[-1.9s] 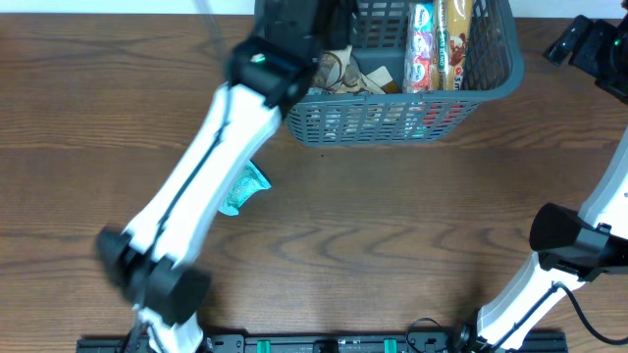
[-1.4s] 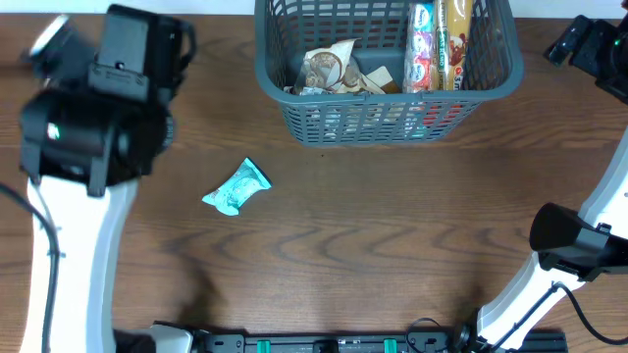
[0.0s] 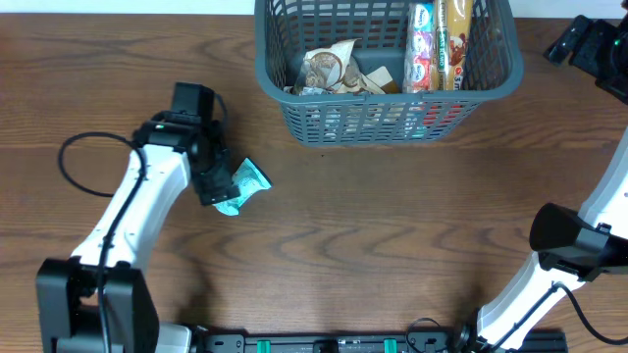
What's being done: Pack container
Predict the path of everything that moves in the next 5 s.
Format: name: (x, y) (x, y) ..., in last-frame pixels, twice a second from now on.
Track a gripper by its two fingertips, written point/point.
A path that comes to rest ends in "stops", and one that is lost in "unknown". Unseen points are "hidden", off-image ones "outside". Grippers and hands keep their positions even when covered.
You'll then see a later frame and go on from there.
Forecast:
teal snack packet: (237, 187) (237, 187) (237, 187) (238, 185) (239, 171) (240, 157) (241, 123) (241, 8) (348, 1) (352, 10) (343, 43)
robot's left gripper: (232, 191)/(222, 146) (250, 198)/(240, 156) (242, 205)/(231, 164) (241, 202)/(230, 162) (242, 206)/(232, 166) (241, 181)/(240, 179) (212, 110)/(213, 108) outside outside outside (328, 28)/(331, 27)

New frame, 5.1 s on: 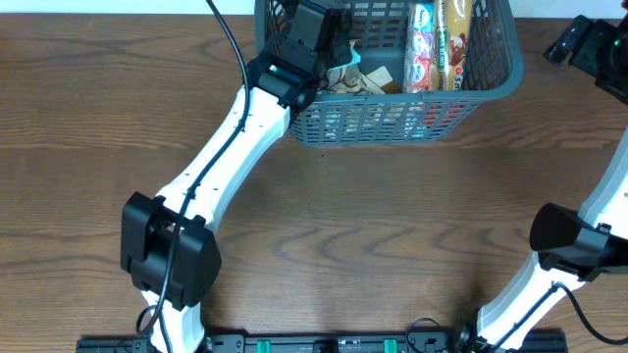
robot's left gripper: (327, 33)/(329, 32) (314, 40)/(343, 33) outside (132, 50)/(201, 40) (26, 190)/(117, 181) (23, 259)/(112, 251) (25, 210)/(123, 209) (108, 208)/(181, 215) (133, 186)/(197, 191) (133, 190)/(194, 191) (134, 200)/(191, 197)

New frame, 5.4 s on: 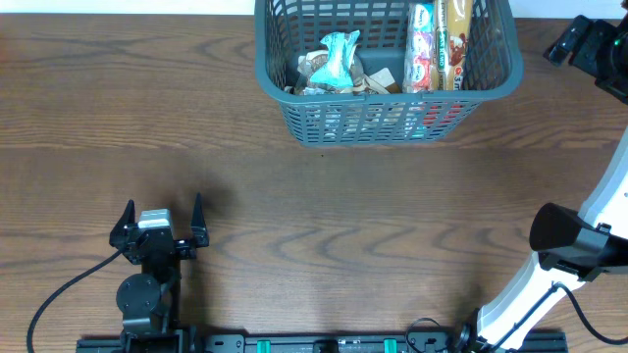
robot's right gripper: (553, 55)/(607, 85) (553, 55)/(607, 85) (556, 57)/(612, 85) (581, 21)/outside (523, 94)/(587, 112) (491, 172)/(545, 186) (481, 184)/(533, 197) (468, 192)/(520, 202) (463, 194)/(517, 200) stops

